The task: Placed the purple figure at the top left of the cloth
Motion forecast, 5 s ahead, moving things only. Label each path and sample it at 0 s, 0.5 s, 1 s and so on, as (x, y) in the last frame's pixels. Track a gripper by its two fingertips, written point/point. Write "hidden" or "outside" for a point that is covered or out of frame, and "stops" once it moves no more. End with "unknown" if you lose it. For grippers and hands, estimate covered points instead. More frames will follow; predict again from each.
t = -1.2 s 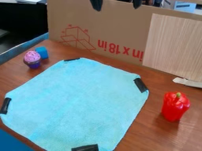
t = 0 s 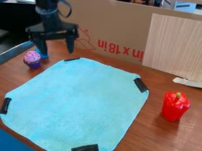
purple toy cupcake: (33, 60) (33, 60) (33, 60) (33, 59) (33, 58) (33, 57) (33, 57) (32, 57) (30, 57) (39, 48) (50, 41)
black robot gripper: (45, 55)/(71, 53) (28, 55)/(53, 51) (12, 55)/(35, 49) (15, 51)/(37, 45) (18, 47)/(39, 41) (20, 46)/(40, 40) (20, 54)/(41, 49) (20, 57)/(40, 53) (21, 59)/(39, 55) (30, 50)/(48, 46) (41, 43)/(59, 38)

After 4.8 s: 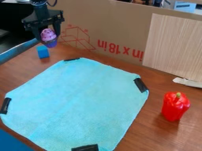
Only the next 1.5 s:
purple toy cupcake: (49, 38) (60, 52) (71, 64) (73, 65)
black robot gripper: (40, 40)/(58, 36) (51, 54)/(69, 50) (62, 65)/(80, 62) (64, 66)/(84, 63)

